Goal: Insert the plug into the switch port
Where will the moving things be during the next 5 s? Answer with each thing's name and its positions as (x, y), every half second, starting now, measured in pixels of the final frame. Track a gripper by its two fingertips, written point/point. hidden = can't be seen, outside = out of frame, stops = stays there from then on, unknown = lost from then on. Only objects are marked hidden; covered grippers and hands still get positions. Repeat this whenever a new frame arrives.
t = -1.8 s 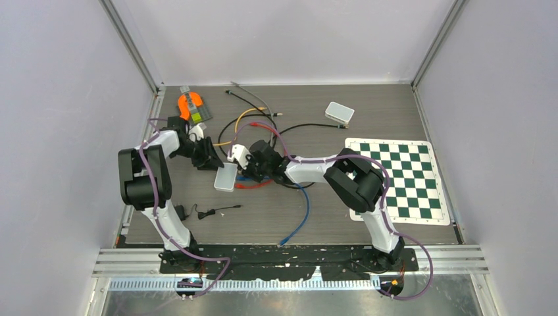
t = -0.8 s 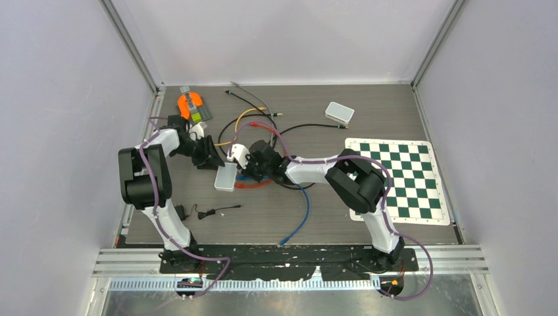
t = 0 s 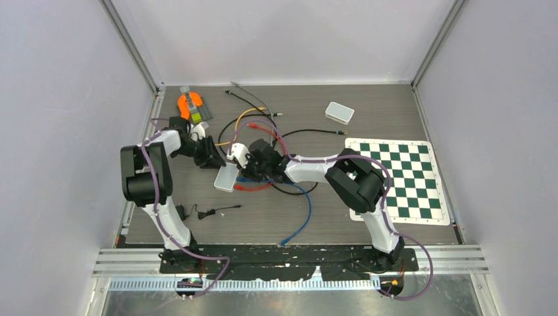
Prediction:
robot's left gripper: (222, 167)/(227, 164) (224, 166)/(227, 165) (225, 167)/(228, 165) (226, 166)/(229, 165) (227, 164)/(230, 162) (225, 160)/(229, 159) (219, 162)/(224, 160) (209, 169)/(219, 163) (206, 164)/(227, 158) (206, 168)/(230, 166) (210, 175)/(232, 175)
robot's right gripper: (245, 174)/(245, 173) (245, 175)/(246, 174) (245, 174)/(246, 173) (245, 174)/(246, 173) (245, 172)/(245, 171) (242, 169)/(243, 168) (239, 171)/(239, 170) (230, 170)/(236, 160) (256, 146)/(271, 137) (327, 125)/(351, 125) (336, 94)/(357, 97)

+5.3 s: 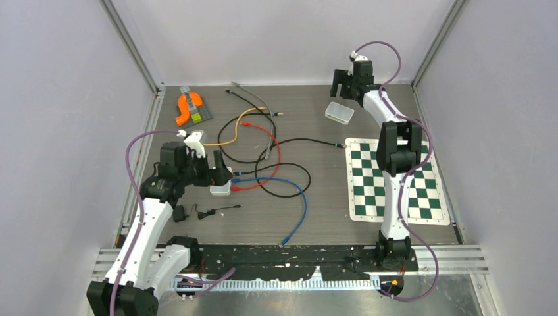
white network switch: (339, 113) (339, 113) (339, 116) (339, 120) stops
long black ethernet cable: (249, 127) (249, 127) (249, 127) (249, 127) (249, 127) (249, 127) (249, 127) (249, 127) (251, 118) (253, 95) (253, 81)
robot's right gripper: (331, 93)/(349, 94) (325, 97)/(342, 101) (319, 101)/(332, 104) (308, 115)/(319, 117) (307, 112)/(319, 112) (272, 132)/(279, 130) (276, 123)/(280, 123) (272, 128)/(276, 128) (278, 116)/(279, 116) (282, 85)/(283, 85) (274, 61)/(275, 61)

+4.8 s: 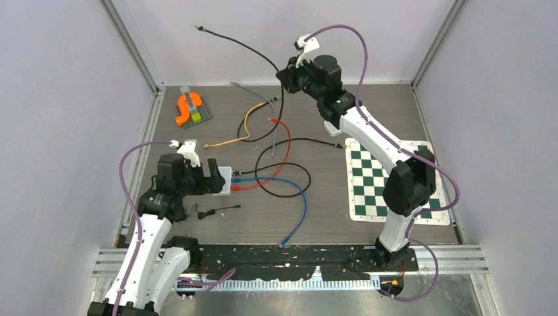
long black ethernet cable: (251, 89) (258, 63) (266, 104) (276, 163) (277, 178) (275, 180) stops
yellow ethernet cable: (242, 127) (239, 130) (243, 136) (250, 142) stops
robot's left gripper: (200, 181)/(224, 180) (206, 177)/(229, 175) (209, 160)/(231, 158) (216, 143)/(237, 145) (217, 142)/(235, 138) (218, 142)/(233, 135) (219, 140)/(226, 131) stops
robot's right gripper: (279, 74)/(279, 74) (273, 33)/(274, 32) (292, 22)/(292, 22) (312, 134)/(313, 134) (317, 166)/(317, 166) (314, 166)/(314, 165) (311, 167)/(311, 167) stops

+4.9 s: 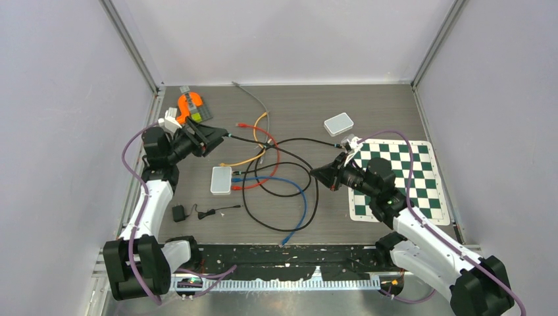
long black ethernet cable: (274, 182) (273, 185) (269, 186) (268, 190) (268, 191) (268, 192) (269, 192) (278, 187) (291, 178) (302, 171) (308, 170)
robot's left gripper: (222, 138)/(225, 130) (221, 136)/(223, 132) (218, 139)/(218, 137) (213, 156)/(213, 153) (215, 163)/(215, 161) (215, 165)/(215, 162) (216, 167)/(216, 163) (213, 157)/(220, 142) (212, 140)/(227, 132) (221, 139)/(237, 133) (223, 148)/(239, 142)
robot's right gripper: (312, 171)/(312, 171) (311, 172)/(312, 172) (309, 161)/(316, 155) (264, 154)/(271, 137) (229, 170)/(229, 156) (223, 167)/(223, 159) (222, 165)/(222, 164) (256, 135)/(256, 133) (315, 113)/(317, 113) (355, 113)/(357, 113) (361, 119)/(363, 119)

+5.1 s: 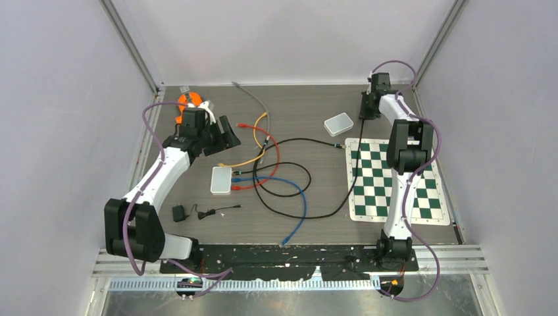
white network switch: (338, 124) (337, 125) (323, 132) (324, 139) (324, 144) (322, 143) (310, 137) (307, 135) stops
long black ethernet cable: (308, 169) (305, 170) (302, 176) (297, 181) (293, 188) (289, 194) (278, 197) (284, 196) stops
robot's left gripper: (223, 147)/(239, 142) (234, 141)/(248, 134) (245, 137)/(257, 130) (249, 136)/(262, 131) (253, 137)/(266, 132) (261, 135)/(274, 132) (271, 140)/(284, 137) (279, 128)/(292, 125) (285, 135)/(296, 132) (287, 135)/(297, 132) (291, 138)/(300, 134)
robot's right gripper: (361, 119)/(362, 119) (350, 118)/(351, 118) (330, 121)/(331, 122) (316, 128)/(317, 128) (340, 137)/(341, 137) (336, 150)/(338, 150) (313, 154)/(315, 154) (326, 155)/(327, 154) (325, 147)/(326, 146) (317, 147)/(318, 146) (314, 145)/(315, 145)

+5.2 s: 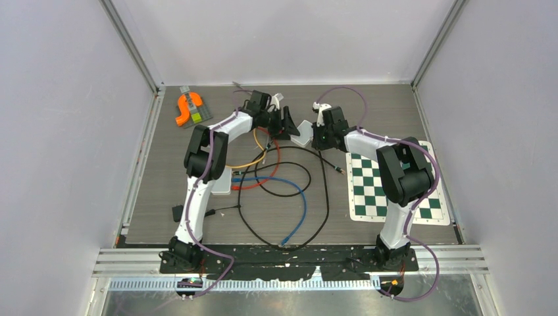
robot's right gripper: (315, 146)/(316, 146) (317, 152)/(319, 152) (313, 150)/(314, 150) (310, 152)/(312, 151) (307, 155)/(308, 155) (307, 154)/(308, 154) (307, 154)/(308, 154) (308, 156)/(309, 155) (306, 157)/(307, 156) (306, 157)/(308, 156) (307, 151)/(308, 150)

